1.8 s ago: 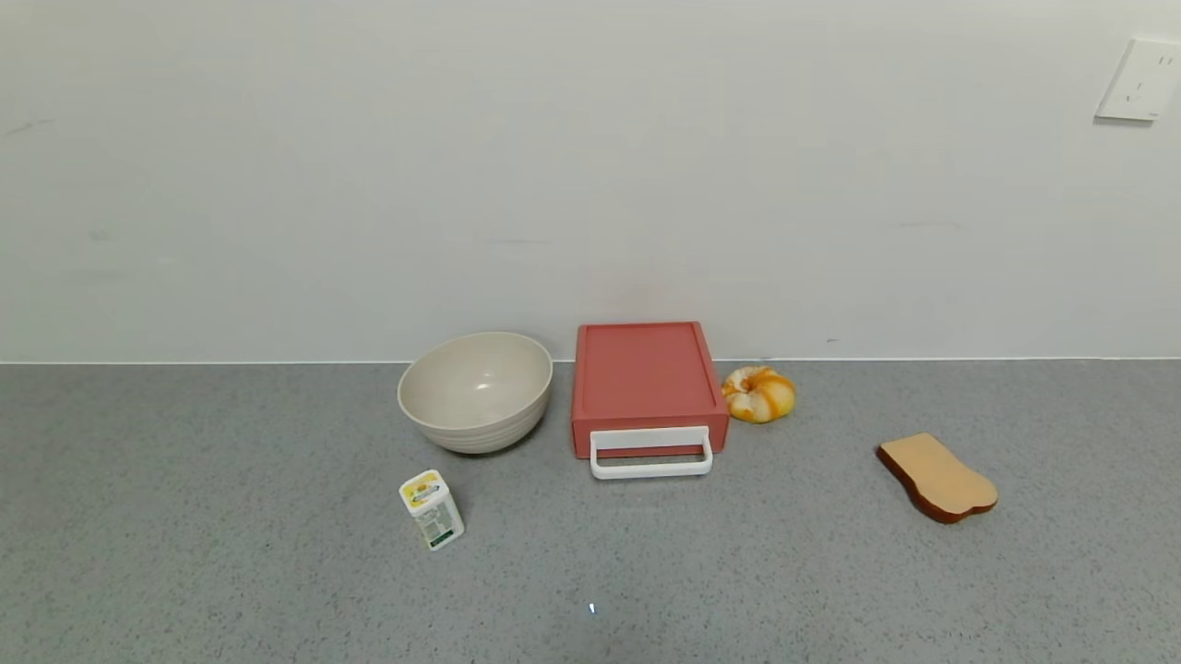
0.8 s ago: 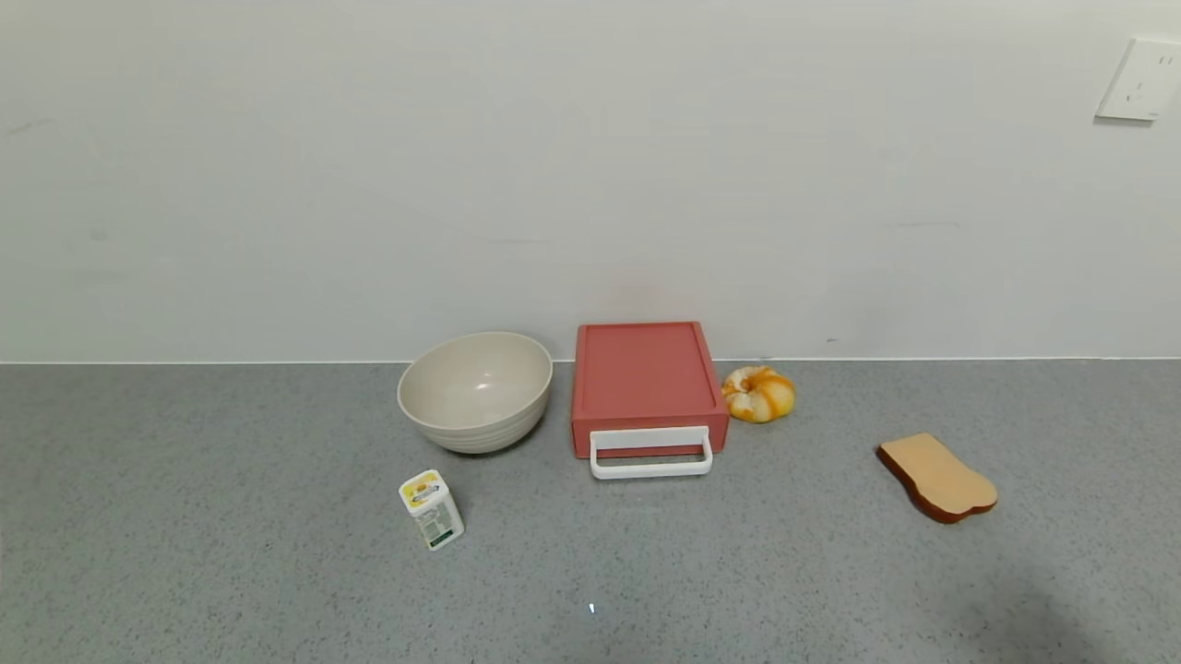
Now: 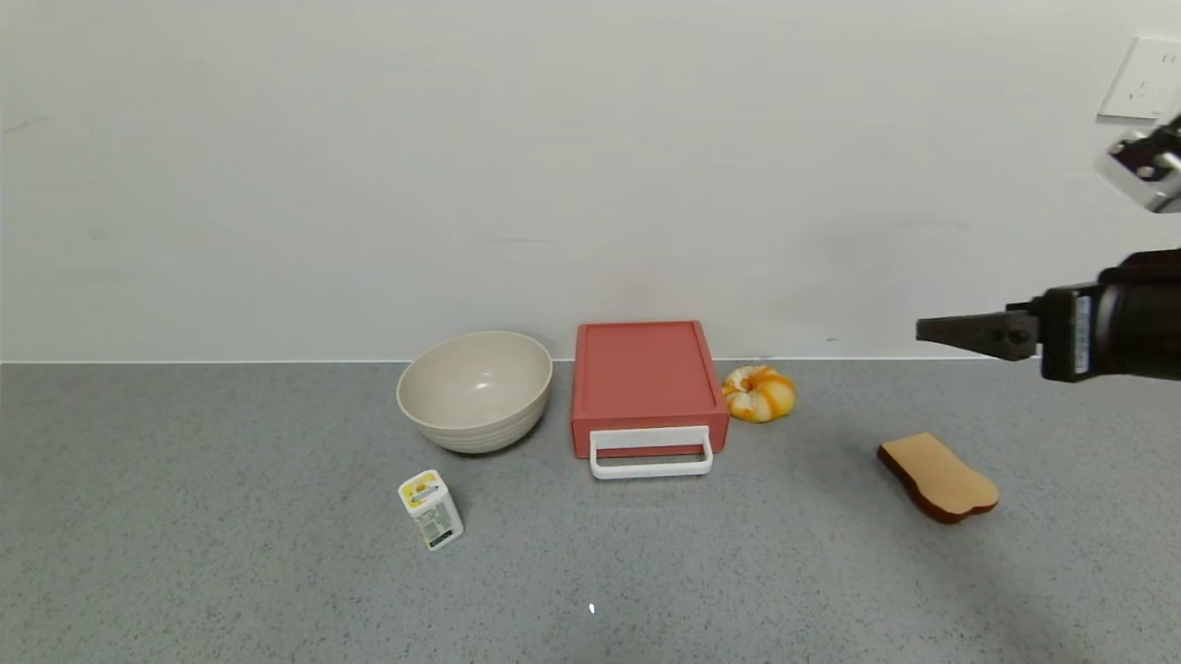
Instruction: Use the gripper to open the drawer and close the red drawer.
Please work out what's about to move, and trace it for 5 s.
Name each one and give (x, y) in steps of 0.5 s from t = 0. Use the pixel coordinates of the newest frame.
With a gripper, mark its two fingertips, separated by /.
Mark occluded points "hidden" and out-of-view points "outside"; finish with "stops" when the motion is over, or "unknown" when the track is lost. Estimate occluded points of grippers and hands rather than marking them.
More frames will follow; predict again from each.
robot's right gripper: (914, 329)/(1000, 316) (753, 365)/(837, 351) (669, 439)/(744, 402) (629, 473)/(695, 424) (581, 495)/(643, 446) (578, 508)/(637, 459) (575, 501)/(634, 453) (577, 499)/(636, 452) (576, 502)/(636, 457) (574, 514)/(636, 468) (576, 534)/(640, 488)

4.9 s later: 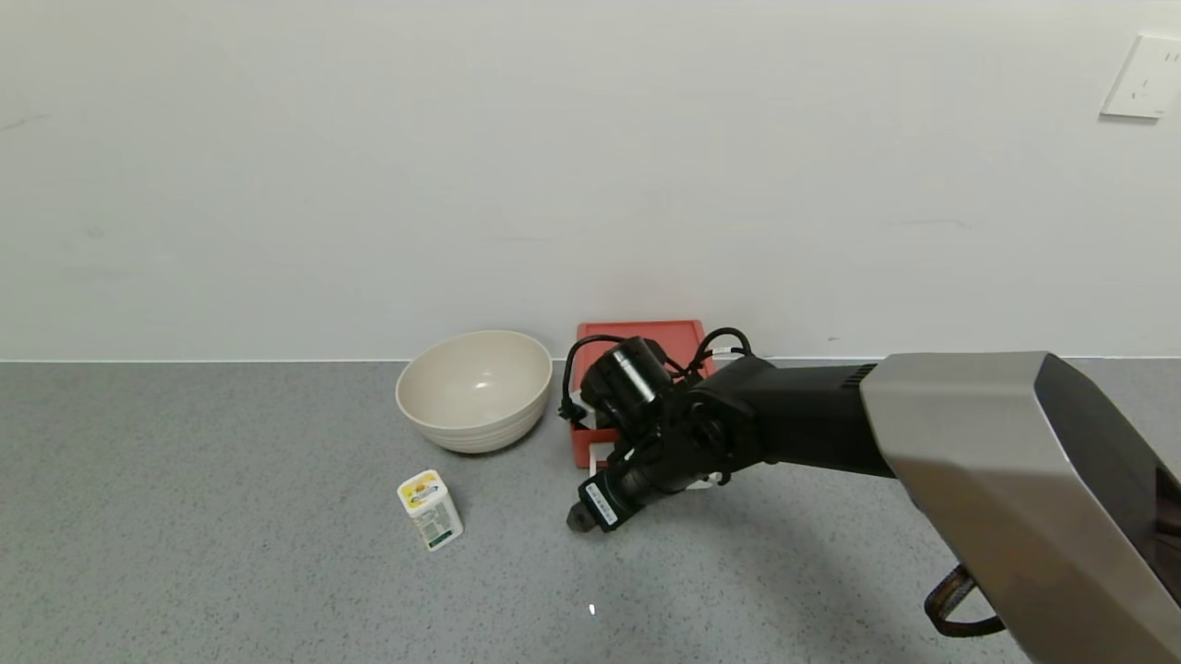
red drawer with white handle: (650, 411) (650, 427) (651, 443) (653, 460) (657, 479) (658, 498) (657, 513) stops
robot's right gripper: (574, 527)/(637, 482) (575, 556)/(642, 509) (569, 582)/(641, 531) (568, 611)/(644, 557) (572, 641)/(653, 584) (564, 657)/(650, 599) outside/(647, 617) outside/(652, 611) (592, 635)/(695, 567) (703, 565)/(792, 507) (814, 477)/(895, 442)

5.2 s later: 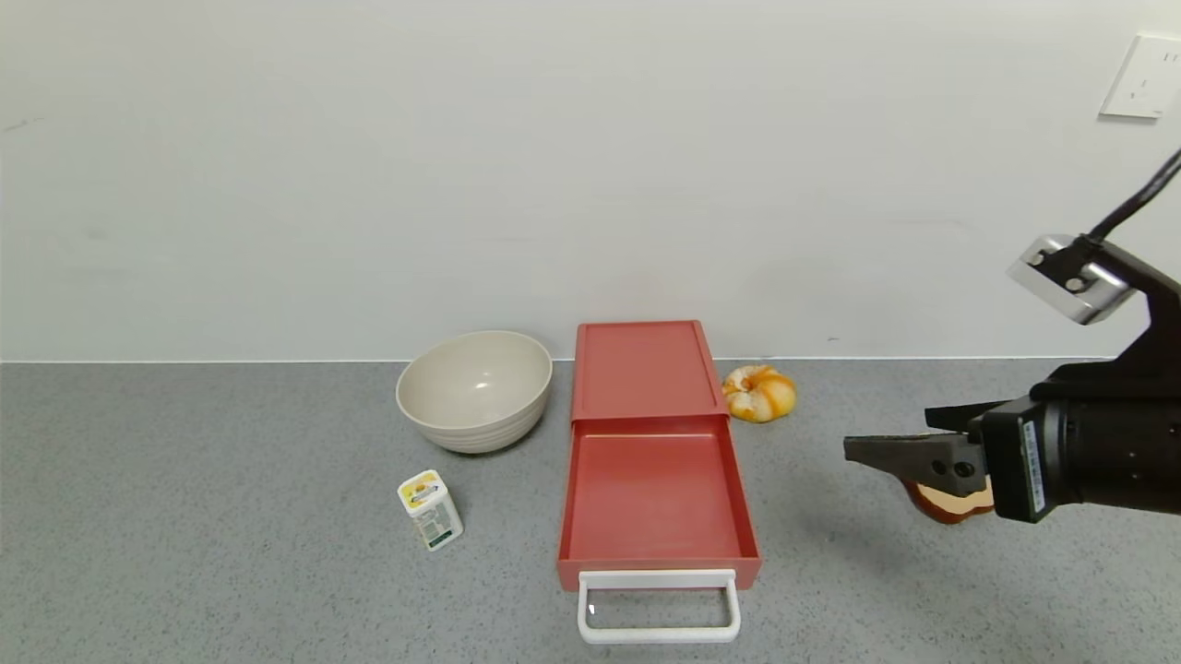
robot's right gripper: (850, 449)/(930, 420) (893, 415)/(976, 396) (892, 413)/(973, 395) (878, 436)/(963, 426) (785, 491)/(884, 478) (688, 585)/(789, 543) (642, 635)/(748, 596) (594, 662)/(694, 600) outside/(664, 603) outside/(657, 600) outside/(660, 594)

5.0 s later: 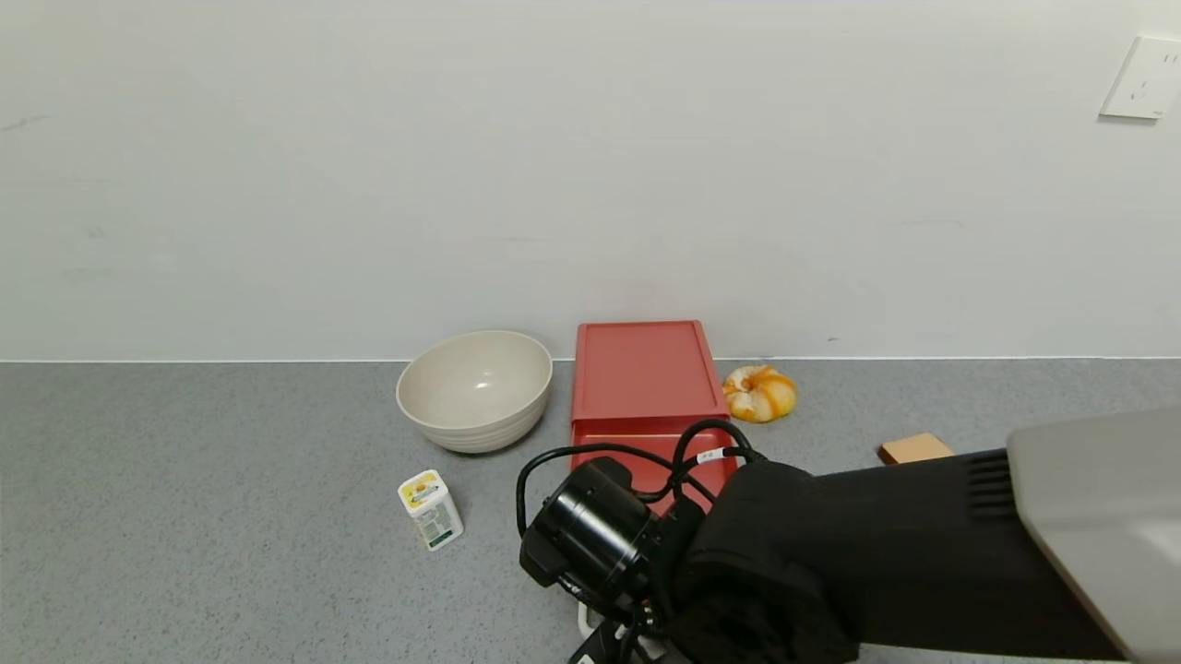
red drawer with white handle: (657, 518) (657, 518) (657, 517) (656, 504) (655, 489) (653, 468) (652, 451) (650, 428) (650, 416) (649, 408) (648, 404)
robot's right gripper: outside/(660, 594) outside/(660, 589) outside/(655, 588) outside/(651, 571) (601, 636)/(653, 548) (601, 608)/(651, 525) (589, 578)/(640, 503) (582, 543)/(634, 477) (586, 525)/(635, 461) (580, 508)/(630, 447) (577, 499)/(628, 441)

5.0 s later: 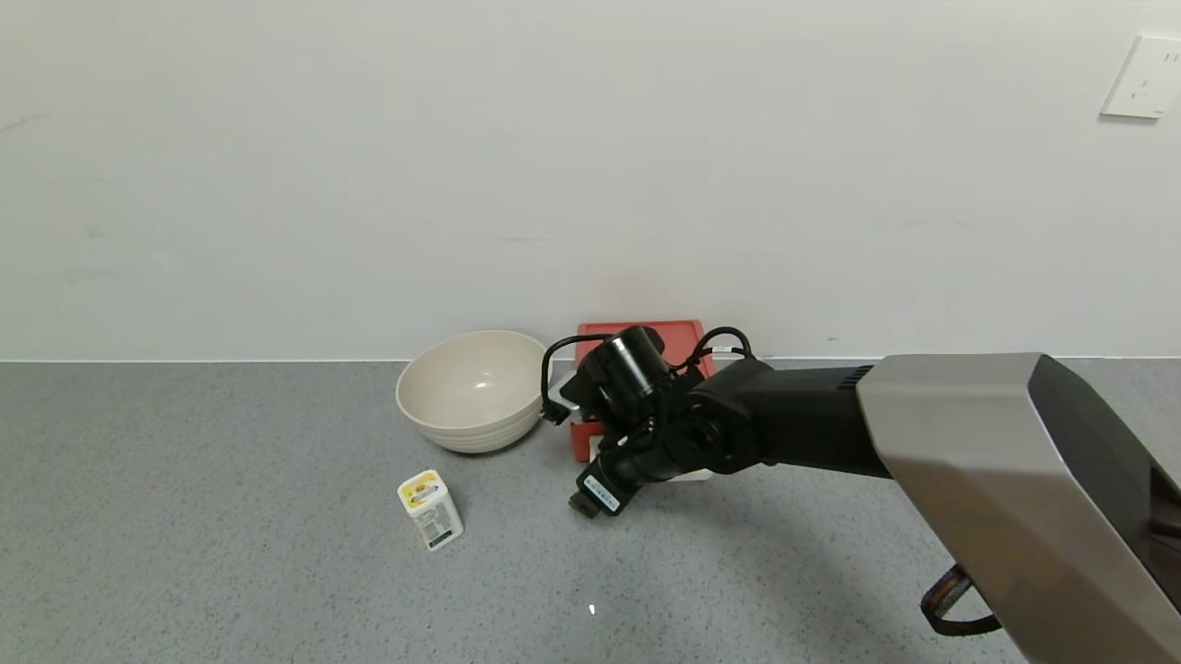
robot's right gripper: (577, 499)/(628, 441) (575, 492)/(626, 435) (577, 492)/(629, 435) (592, 491)/(648, 428) (714, 458)/(784, 394) (945, 431)/(1041, 389) outside outside outside outside outside

